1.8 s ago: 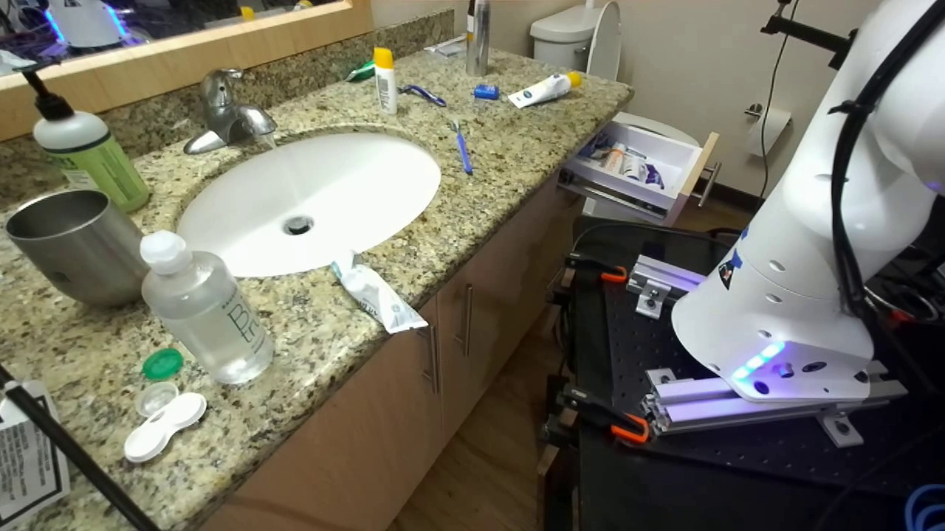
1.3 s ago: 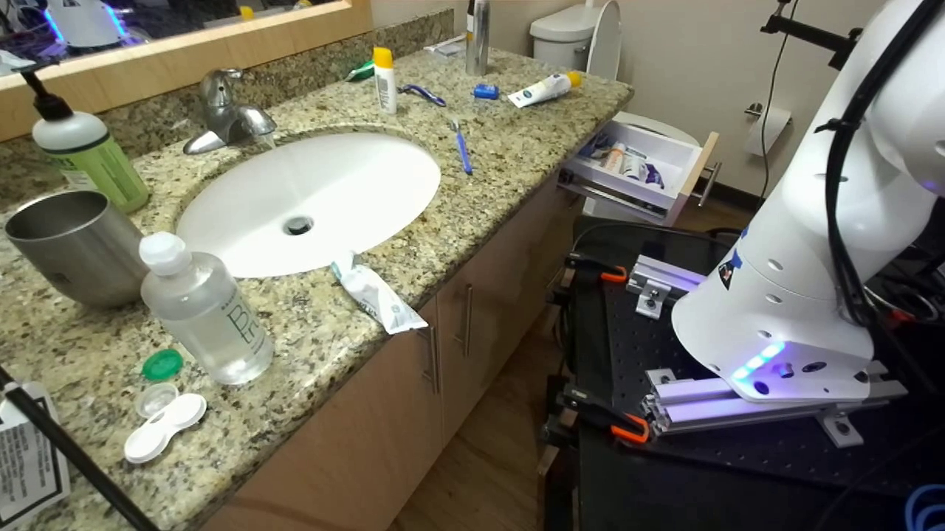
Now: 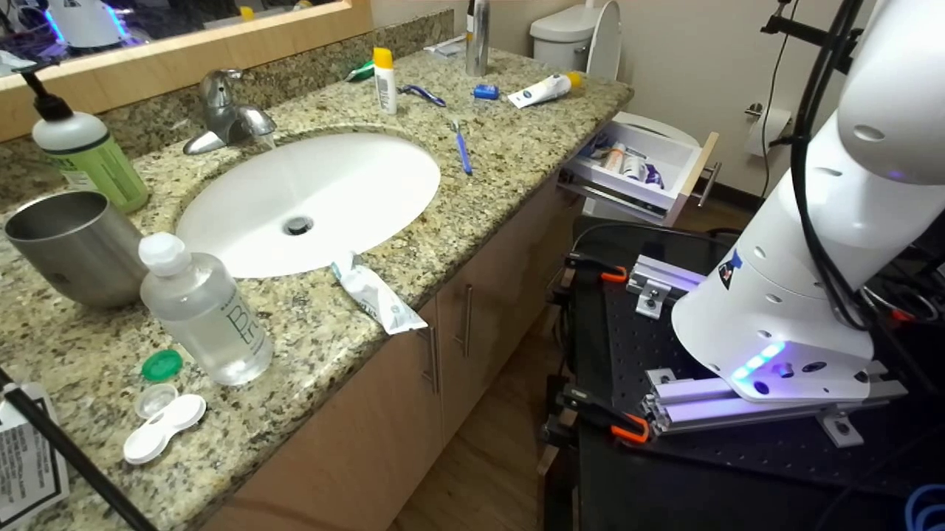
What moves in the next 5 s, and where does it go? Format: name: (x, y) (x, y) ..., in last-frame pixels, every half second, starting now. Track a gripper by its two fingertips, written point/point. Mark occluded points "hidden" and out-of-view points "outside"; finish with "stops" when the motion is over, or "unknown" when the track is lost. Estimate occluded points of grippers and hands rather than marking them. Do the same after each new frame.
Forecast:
white bottle with yellow cap: (385, 81) (385, 81) (385, 81) (385, 81) (385, 81) (385, 81) (385, 81) (385, 81) (386, 81) (393, 73) (441, 42)
gripper: outside outside outside/(411, 34) (418, 14)/(409, 47) (397, 18)/(381, 47) (390, 46)/(362, 62) (396, 53)/(368, 68) (402, 61)/(377, 74) (391, 64)/(380, 71) (391, 61)/(384, 65) (441, 15)/(436, 20)

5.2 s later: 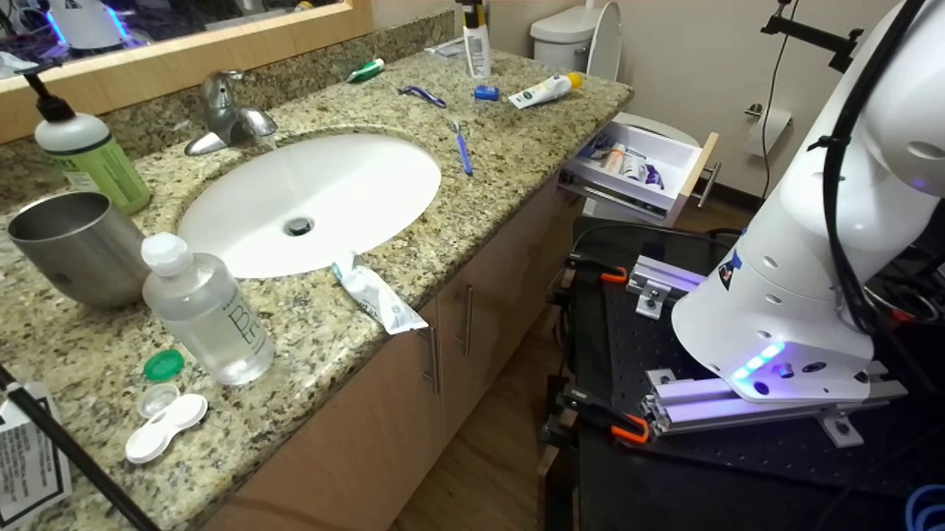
white bottle with yellow cap: (477, 43) (559, 92) (594, 159) (632, 163) (659, 127) (662, 93) (641, 122) (658, 149) (657, 162) stops
gripper: (479, 23)/(475, 28) (558, 82)/(556, 86) (592, 143)/(587, 146) (636, 148)/(629, 149) (686, 110)/(677, 110) (675, 72)/(665, 72) (636, 111)/(626, 111) (679, 118)/(666, 118) (696, 110)/(667, 110) (716, 115)/(677, 120) (767, 128)/(726, 137)

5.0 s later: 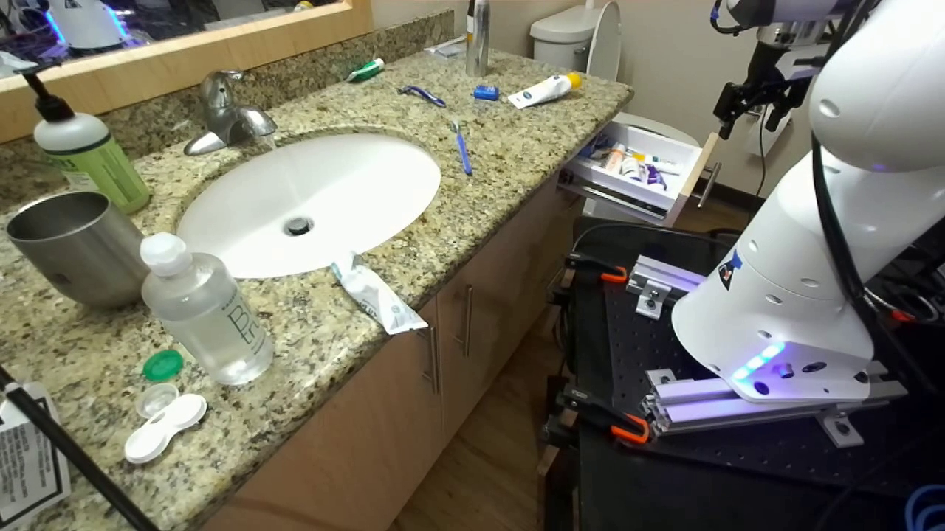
white bottle with yellow cap: (657, 162) (657, 162) (657, 162) (656, 162) (651, 161) (643, 159) (638, 156) (638, 156) (630, 155) (616, 152) (611, 150)
white drawer with wooden front: (638, 170) (638, 170) (638, 170) (636, 169) (632, 169) (625, 167) (620, 167) (620, 167) (612, 165) (598, 162) (593, 161)
gripper: (767, 128)/(726, 137) (732, 133)/(692, 143) (705, 142)/(667, 155) (748, 158)/(702, 167) (772, 165)/(722, 172) (729, 159)/(682, 167) (728, 157)/(681, 165) (777, 153)/(726, 163) (729, 160)/(681, 167) (696, 157)/(651, 155) (685, 154)/(644, 144)

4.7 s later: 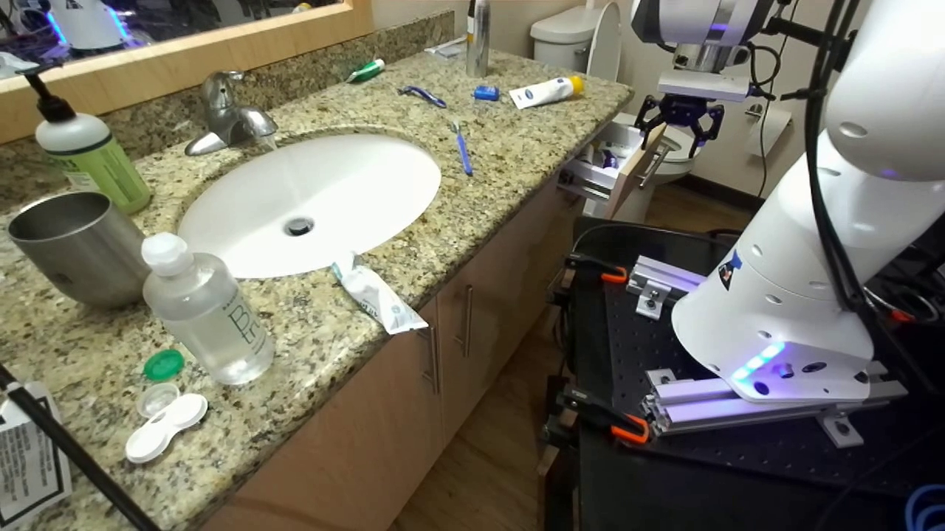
white bottle with yellow cap: (610, 150) (611, 150) (644, 159) (633, 155) (602, 148) (598, 148) (598, 148) (598, 148) hidden hidden hidden
white drawer with wooden front: (592, 161) (593, 161) (626, 168) (615, 165) (585, 160) (582, 159) (582, 159) (582, 159) (566, 156) (545, 152) (545, 152)
gripper: (689, 155)/(646, 149) (685, 153)/(644, 144) (729, 154)/(688, 156) (715, 148)/(675, 151) (675, 141)/(636, 139) (678, 141)/(639, 139) (692, 131)/(653, 128) (704, 139)/(665, 140) (665, 151)/(626, 153) (649, 164)/(611, 164) (672, 123)/(633, 124)

